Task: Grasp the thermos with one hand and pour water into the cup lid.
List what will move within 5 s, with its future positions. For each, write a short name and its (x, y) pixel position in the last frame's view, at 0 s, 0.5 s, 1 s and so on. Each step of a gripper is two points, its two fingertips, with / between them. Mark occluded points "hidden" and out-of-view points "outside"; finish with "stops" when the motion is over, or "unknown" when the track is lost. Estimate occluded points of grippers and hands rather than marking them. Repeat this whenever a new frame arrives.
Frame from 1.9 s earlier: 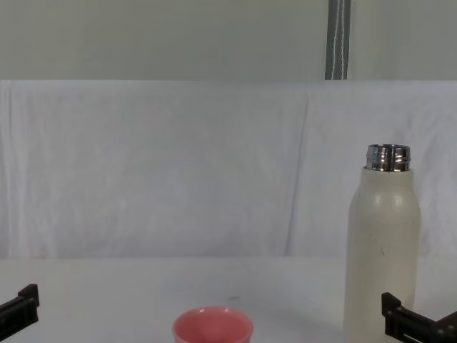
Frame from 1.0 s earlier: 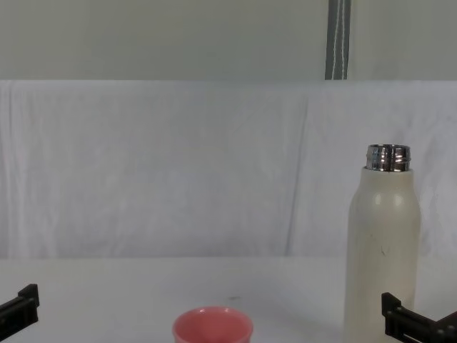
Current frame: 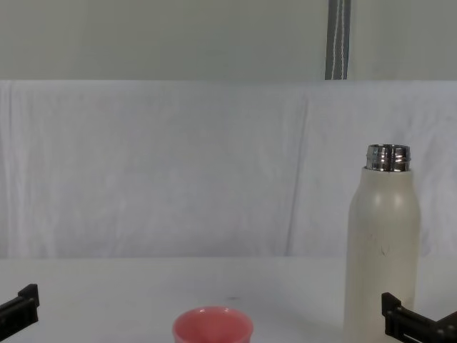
right gripper: (387, 303)/(456, 293) (387, 303)/(456, 293) (387, 303)/(456, 293) (392, 304)/(456, 295) (388, 296)/(455, 288) (378, 285)/(443, 278) (366, 284)/(428, 277) (356, 284)/(421, 278) (348, 285)/(416, 281) stops

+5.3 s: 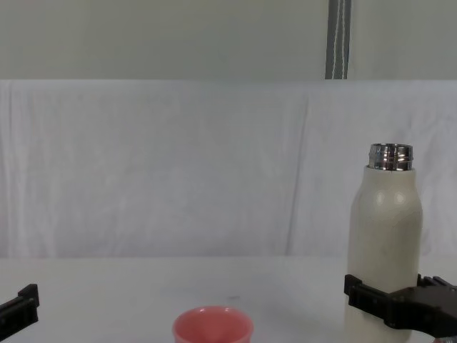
cream thermos bottle: (385, 257) (384, 246) (383, 236) (370, 239) (352, 245) (342, 255) (341, 263) stops
right gripper: (350, 284)/(416, 281) (350, 274)/(416, 266) (356, 267)/(420, 241) (362, 271)/(409, 231) (367, 278)/(394, 225) (367, 285)/(381, 225) (369, 293)/(374, 226) (374, 297)/(376, 224) (372, 292)/(374, 219) (371, 292)/(374, 222) (369, 292)/(374, 224)

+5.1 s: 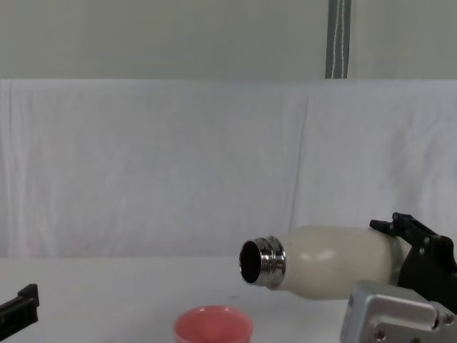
cream thermos bottle: (343, 262) (341, 263) (336, 263) (333, 264) (332, 264) (332, 264) (331, 263) (331, 263) (329, 264) (327, 264) (329, 260)
right gripper: (369, 292)/(374, 225) (367, 292)/(371, 224) (362, 293)/(366, 224) (360, 293)/(364, 224) (359, 294)/(363, 224) (359, 294)/(362, 224) (359, 294)/(361, 223) (358, 294)/(361, 222) (357, 294)/(359, 223) (355, 295)/(357, 223) (352, 293)/(361, 223)

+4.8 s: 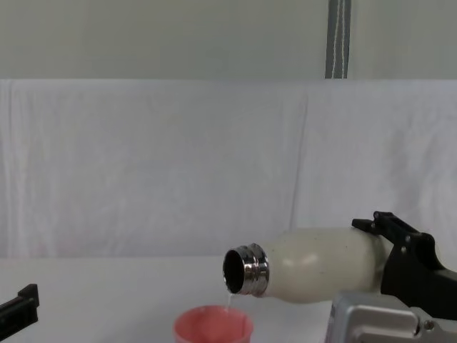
cream thermos bottle: (326, 264) (334, 254) (342, 243) (354, 235) (386, 234) (408, 236) (413, 243) (412, 249) (412, 253) (411, 255) (409, 257)
right gripper: (354, 295)/(356, 224) (349, 290)/(367, 222) (343, 284)/(378, 221) (343, 278)/(392, 223) (362, 269)/(423, 240) (374, 266)/(443, 255) (377, 273)/(446, 268) (377, 278)/(445, 274) (376, 282)/(444, 278) (376, 284)/(444, 280) (374, 286)/(442, 282)

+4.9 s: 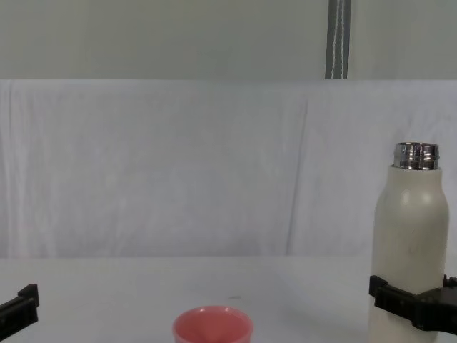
right gripper: (374, 286)/(442, 282) (374, 286)/(442, 282) (374, 286)/(443, 282) (374, 286)/(443, 282) (374, 286)/(443, 282) (374, 287)/(443, 283) (379, 300)/(446, 294) (385, 314)/(446, 306) (402, 314)/(456, 305) (421, 313)/(456, 305) (423, 308)/(456, 299)

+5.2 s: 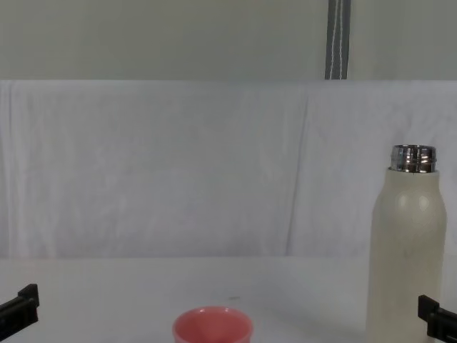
right gripper: (423, 307)/(456, 297) (416, 313)/(456, 298) (407, 317)/(456, 299) (398, 320)/(456, 301) (395, 318)/(456, 298) stops

